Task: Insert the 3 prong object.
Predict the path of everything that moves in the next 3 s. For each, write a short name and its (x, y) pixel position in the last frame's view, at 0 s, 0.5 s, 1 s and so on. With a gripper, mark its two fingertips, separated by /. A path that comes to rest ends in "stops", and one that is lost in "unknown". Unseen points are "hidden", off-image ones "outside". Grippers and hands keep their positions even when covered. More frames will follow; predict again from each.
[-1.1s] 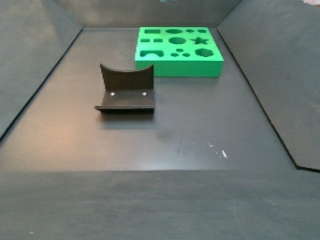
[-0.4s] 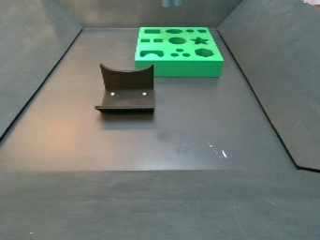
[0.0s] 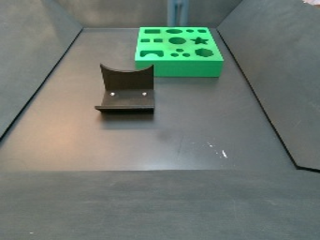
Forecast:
blue three-prong peg: (178, 11) (187, 21) (183, 25) (182, 23) (186, 24) (180, 24) (181, 33)
robot gripper: outside (178, 1)/(203, 5) (174, 6)/(199, 10) (173, 5)/(198, 9) (177, 6)/(202, 10) (171, 7)/(197, 11) (170, 20)/(196, 25)

